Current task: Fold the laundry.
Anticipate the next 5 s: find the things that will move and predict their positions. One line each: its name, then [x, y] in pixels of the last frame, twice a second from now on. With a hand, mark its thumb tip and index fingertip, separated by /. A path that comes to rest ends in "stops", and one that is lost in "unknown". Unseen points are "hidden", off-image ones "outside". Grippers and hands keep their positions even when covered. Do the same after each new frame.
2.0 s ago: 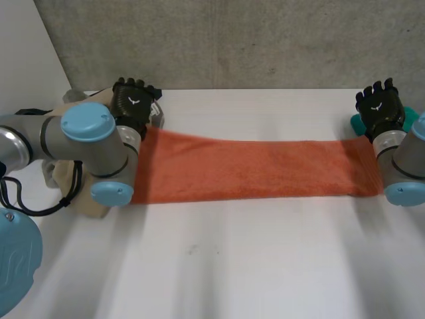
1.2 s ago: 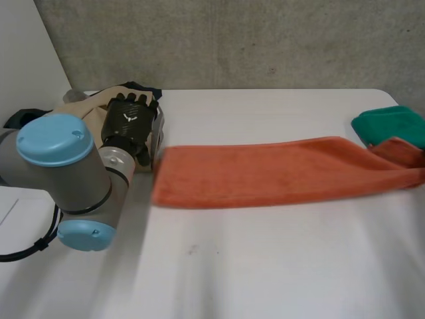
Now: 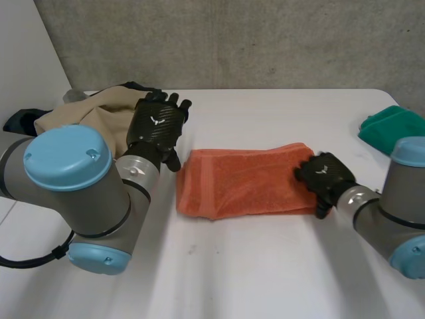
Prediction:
orange towel: [251, 182] [236, 179] [237, 183] [233, 187] [228, 187] [226, 186] [224, 180] [249, 140] [374, 56] [400, 128] [400, 128]
left robot hand: [175, 169]/[189, 102] [169, 166]/[183, 96] [222, 146]/[238, 76] [206, 197]/[217, 139] [217, 183]/[242, 120] [232, 169]/[269, 100] [230, 170]/[266, 101] [225, 164]/[263, 97] [224, 160]/[260, 89] [231, 170]/[269, 101] [234, 83]/[256, 0]
right robot hand: [320, 217]/[296, 173] [244, 178]/[222, 151] [286, 156]/[278, 94] [265, 192]/[255, 141] [259, 219]/[235, 165] [252, 233]/[223, 180] [249, 212]/[228, 174] [273, 158]/[256, 133] [392, 61]/[377, 33] outside outside

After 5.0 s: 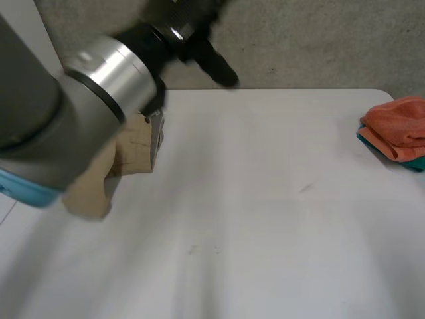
khaki shorts: [101, 143] [105, 144] [178, 198] [222, 231] [223, 231] [239, 235] [262, 242] [262, 243] [248, 145] [236, 116] [234, 134]
left robot hand: [234, 83]/[256, 0] [80, 157]/[92, 112] [180, 204]/[209, 154] [208, 226]/[237, 168] [151, 227]/[163, 163] [142, 241]/[152, 181] [151, 237]/[161, 190] [156, 227]/[161, 213] [99, 65]/[108, 61] [114, 14]/[122, 6] [152, 86]/[159, 67]
right robot hand: outside [325, 179]/[295, 119] [350, 165]/[331, 100] [346, 166]/[323, 105] [312, 183]/[282, 146] [343, 219]/[304, 189] [365, 242]/[315, 205] [286, 177]/[276, 166] [369, 65]/[361, 50] [361, 52]/[351, 31] [330, 117]/[317, 94]

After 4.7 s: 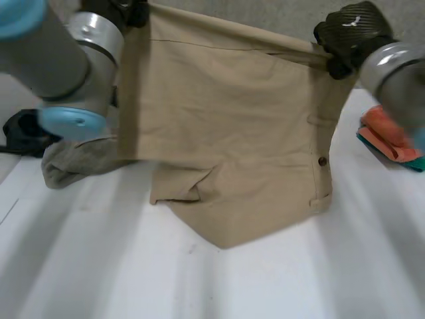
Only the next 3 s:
khaki shorts: [232, 123] [235, 142] [238, 161] [237, 169] [236, 177] [237, 187] [238, 198]
left robot hand: [139, 24]/[146, 10] [160, 127]/[168, 105] [181, 229]/[189, 200] [176, 212]/[184, 189] [170, 195]/[178, 178] [171, 220]/[182, 197] [172, 256]/[188, 225]
right robot hand: [333, 74]/[322, 50] [327, 146]/[314, 124] [321, 219]/[306, 197] [330, 209]/[314, 193] [338, 199]/[322, 189] [334, 203]/[321, 192] [327, 210]/[317, 197]

